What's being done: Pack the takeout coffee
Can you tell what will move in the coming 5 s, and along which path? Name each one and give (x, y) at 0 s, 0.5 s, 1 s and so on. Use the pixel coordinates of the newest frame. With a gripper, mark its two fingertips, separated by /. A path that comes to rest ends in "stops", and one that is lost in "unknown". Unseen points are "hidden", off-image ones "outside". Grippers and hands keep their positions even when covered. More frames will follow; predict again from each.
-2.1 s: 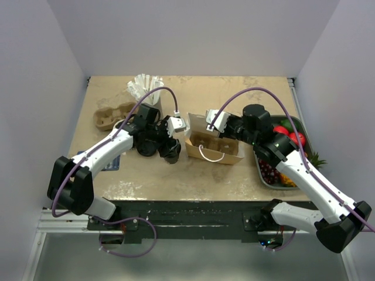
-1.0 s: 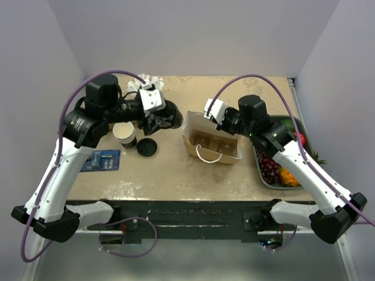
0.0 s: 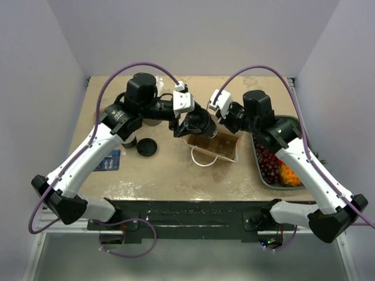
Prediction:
black lidded coffee cup: (201, 123) (202, 131) (200, 135) (199, 140) (199, 140) (202, 138) (205, 136) (209, 132) (213, 127) stops
brown paper bag: (212, 140) (212, 142) (209, 145) (210, 148) (210, 144) (212, 142) (213, 140) (216, 136) (219, 130) (222, 127) (222, 125)
cardboard cup carrier: (213, 145) (212, 146) (212, 148) (212, 149) (213, 147) (213, 146) (214, 145) (216, 142) (218, 138) (220, 136) (220, 135)
robot's left gripper: (200, 108)/(201, 129) (204, 119)/(205, 139) (204, 123)/(204, 142) (201, 127)/(202, 146) (204, 127)/(204, 146) (206, 124)/(207, 142) (207, 124)/(208, 142) (213, 119)/(215, 137) (217, 111)/(219, 128) (215, 111)/(218, 127) (213, 111)/(218, 127)
robot's right gripper: (219, 118)/(219, 117) (216, 119)/(216, 119) (214, 125)/(215, 125) (212, 130)/(212, 130) (214, 125)/(214, 125) (212, 122)/(213, 122) (214, 122)/(214, 121) (217, 115)/(220, 112) (222, 102)/(230, 98) (227, 101)/(233, 98) (229, 99)/(235, 95)

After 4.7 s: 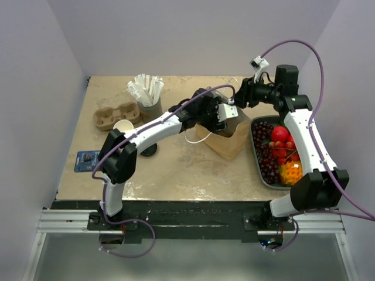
robot's left gripper: (214, 111)/(218, 127) (211, 110)/(217, 128) (207, 109)/(214, 126) (207, 109)/(215, 127) (210, 109)/(217, 127) (210, 110)/(217, 127) (213, 105)/(221, 122) (216, 94)/(225, 112) (216, 76)/(226, 94) (152, 44)/(162, 54) (139, 74)/(147, 79)
robot's right gripper: (228, 101)/(234, 98) (229, 98)/(236, 95) (226, 101)/(231, 98) (225, 101)/(231, 98) (226, 101)/(232, 97) (226, 100)/(230, 97) (225, 105)/(231, 99) (223, 101)/(230, 96) (230, 80)/(237, 74) (234, 73)/(243, 68) (233, 74)/(241, 70)

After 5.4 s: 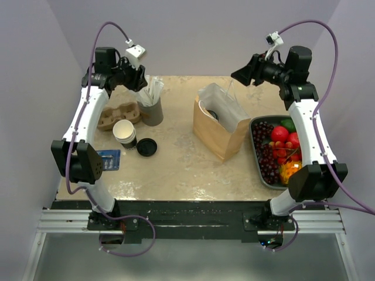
white wrapped straw: (151, 95) (151, 95) (151, 95) (151, 95) (151, 95) (151, 95) (151, 95) (152, 94) (152, 86) (168, 77) (200, 71)
robot's left gripper: (141, 79)/(147, 84) (153, 86)/(158, 90) (157, 81)/(160, 83) (158, 82)/(158, 82) (147, 64)/(155, 72) (152, 79)/(158, 85) (155, 82)/(159, 86) (157, 81)/(158, 82) (152, 62)/(152, 63) (155, 40)/(155, 40) (184, 44)/(184, 44)

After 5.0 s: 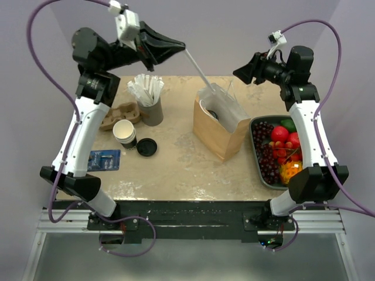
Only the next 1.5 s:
white wrapped straw: (200, 71) (225, 108) hidden hidden
robot's left gripper: (184, 45)/(184, 45) (223, 75)/(224, 87) (179, 33)/(191, 51) (98, 31)/(124, 39)
robot's right gripper: (234, 72)/(243, 69) (238, 68)/(248, 65) (240, 73)/(256, 66) (270, 49)/(298, 48)

